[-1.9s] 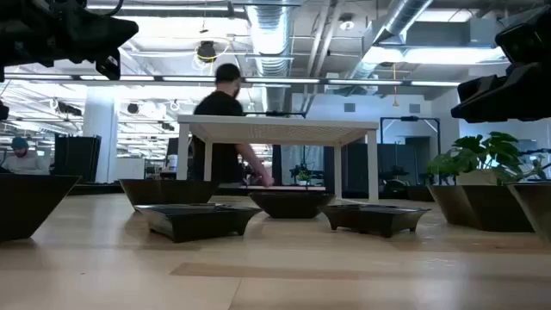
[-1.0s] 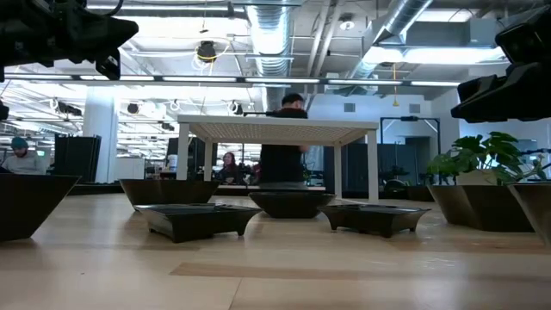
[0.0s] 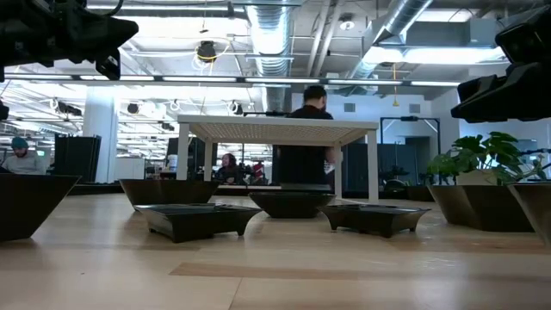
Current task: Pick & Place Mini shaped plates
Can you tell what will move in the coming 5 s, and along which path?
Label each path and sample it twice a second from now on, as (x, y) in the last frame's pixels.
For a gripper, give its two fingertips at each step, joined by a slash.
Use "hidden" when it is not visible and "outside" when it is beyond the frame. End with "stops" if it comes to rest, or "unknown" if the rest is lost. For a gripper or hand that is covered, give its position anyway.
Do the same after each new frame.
black hexagonal mini plate: (424, 193) (424, 193) (424, 193) (424, 193) (424, 193) (424, 193) (424, 193) (424, 193) (424, 193) (424, 192) (418, 165)
robot's left gripper: (137, 29)/(136, 28) (137, 29)/(136, 28) (137, 29)/(136, 28) (134, 8)/(133, 7) (160, 18)/(156, 10) (199, 6)/outside (196, 26)/(200, 21) stops
robot's right gripper: (456, 112)/(450, 113) (456, 112)/(450, 113) (450, 109)/(444, 109) (441, 58)/(436, 64) (405, 6)/(404, 10) (381, 53)/(389, 55) (393, 137)/(403, 135) (409, 174)/(421, 171) (413, 189)/(425, 185) (421, 194)/(424, 193) (412, 152)/(412, 152)

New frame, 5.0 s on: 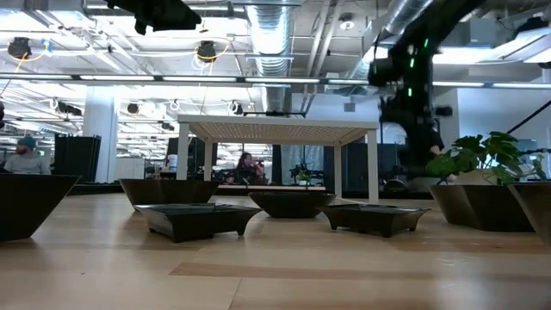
black hexagonal mini plate: (418, 165) (346, 83) (332, 105) (331, 109) (330, 114) stops
robot's left gripper: (195, 27)/(200, 22) (196, 27)/(200, 22) (195, 33)/(200, 28) (195, 35)/(200, 30) (196, 34)/(201, 28) (203, 12)/(203, 3) (160, 55)/(161, 45) (53, 151)/(56, 146) (26, 182)/(28, 183) (34, 182)/(38, 183) (25, 200)/(27, 204)
robot's right gripper: (412, 152)/(412, 152) (354, 79)/(354, 79) (341, 103)/(341, 103) (342, 115)/(341, 114) (338, 111)/(336, 108) (327, 45)/(323, 44) (358, 21)/(354, 25) (354, 29)/(349, 35) (350, 18)/(345, 25) stops

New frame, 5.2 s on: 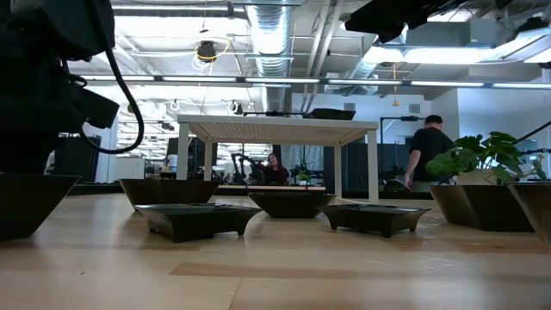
black square mini plate: hidden hidden hidden (232, 84) (258, 103) (274, 114) stops
robot's left gripper: (27, 200)/(28, 201) (33, 167)/(33, 167) (121, 66)/(121, 66) (234, 77)/(234, 77) (265, 99)/(265, 100) (276, 111)/(277, 111) (278, 108)/(279, 110) (263, 50)/(263, 49) (169, 35)/(162, 25) (147, 114)/(134, 110) (155, 110)/(142, 104)
robot's right gripper: (350, 18)/(345, 25) (350, 19)/(345, 25) (350, 19)/(345, 25) (349, 17)/(344, 23) (349, 22)/(344, 29) (351, 20)/(345, 27) (351, 20)/(345, 27) (350, 20)/(345, 27) (321, 29)/(317, 36) (316, 44)/(311, 55) (330, 160)/(321, 162)

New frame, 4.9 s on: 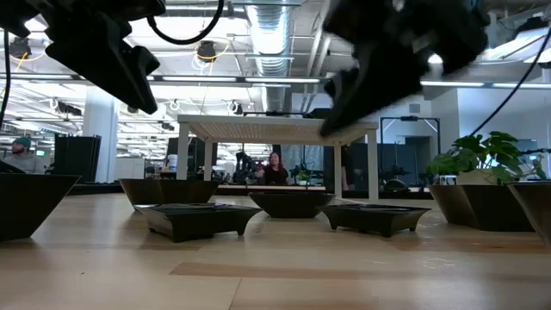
black round mini plate: (291, 205) (291, 205) (289, 203) (247, 139) (238, 127) (235, 127) (232, 127) (232, 103) (234, 41) (229, 87) (227, 109)
robot's left gripper: (153, 111)/(141, 106) (161, 104)/(149, 98) (167, 97)/(156, 89) (208, 60)/(199, 47) (219, 103)/(210, 100) (224, 110)/(217, 109) (222, 108)/(221, 108) (220, 108)/(220, 108) (232, 8)/(232, 8) (231, 77)/(231, 77) (231, 103)/(231, 103)
robot's right gripper: (328, 134)/(319, 138) (315, 200)/(306, 197) (307, 200)/(307, 200) (250, 119)/(250, 119) (238, 108)/(238, 108) (238, 107)/(238, 107) (237, 106)/(237, 106) (242, 81)/(242, 83) (304, 48)/(302, 50) (335, 30)/(333, 33) (342, 58)/(340, 62)

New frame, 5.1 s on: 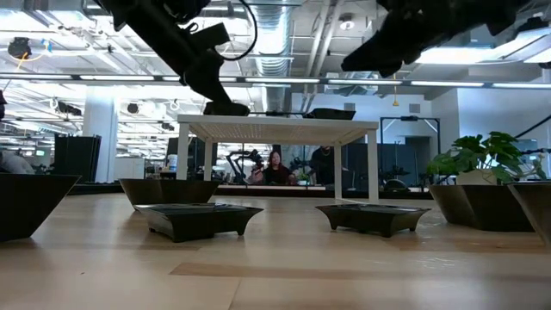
black hexagonal mini plate: (170, 195) (170, 195) (170, 195) (170, 195) (170, 195) (170, 195) (176, 166) (184, 129) (189, 121) (201, 132) (205, 127)
robot's left gripper: (231, 105)/(231, 105) (232, 117)/(232, 117) (233, 106)/(234, 107) (227, 34)/(226, 27) (175, 83)/(163, 78) (159, 168)/(136, 173) (163, 184)/(153, 189) (164, 151)/(164, 151) (162, 108)/(162, 108) (176, 118)/(175, 118) (181, 115)/(180, 115)
robot's right gripper: (343, 62)/(341, 65) (342, 60)/(340, 64) (338, 53)/(336, 57) (322, 49)/(318, 59) (313, 35)/(304, 47) (310, 41)/(303, 53) (310, 41)/(302, 53) (288, 57)/(283, 66) (229, 67)/(226, 74) (231, 117)/(228, 121) (231, 120)/(230, 122)

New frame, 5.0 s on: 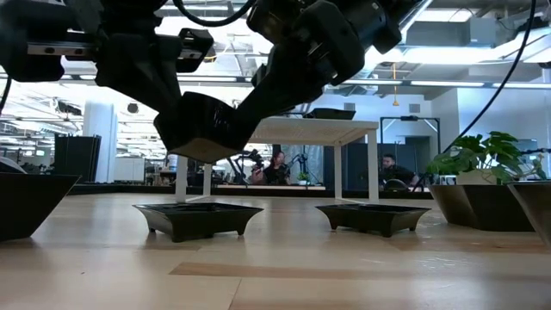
black hexagonal mini plate: (205, 127) (220, 131) (256, 106) (302, 67) (327, 60) (333, 79) (337, 90) (332, 101) (331, 114) stops
robot's left gripper: (181, 115)/(180, 115) (195, 112)/(188, 114) (202, 73)/(187, 77) (198, 12)/(189, 9) (202, 15)/(195, 12) (203, 17)/(197, 14) (212, 27)/(208, 26) (213, 28)/(209, 27) (213, 28)/(209, 27) (212, 27)/(208, 24) (150, 48)/(131, 35)
robot's right gripper: (231, 120)/(230, 122) (233, 120)/(233, 120) (277, 124)/(276, 124) (330, 25)/(330, 25) (327, 68)/(327, 68) (347, 37)/(347, 37) (342, 80)/(342, 80) (337, 100)/(337, 100) (338, 100)/(336, 99) (328, 63)/(326, 64) (332, 86)/(328, 88)

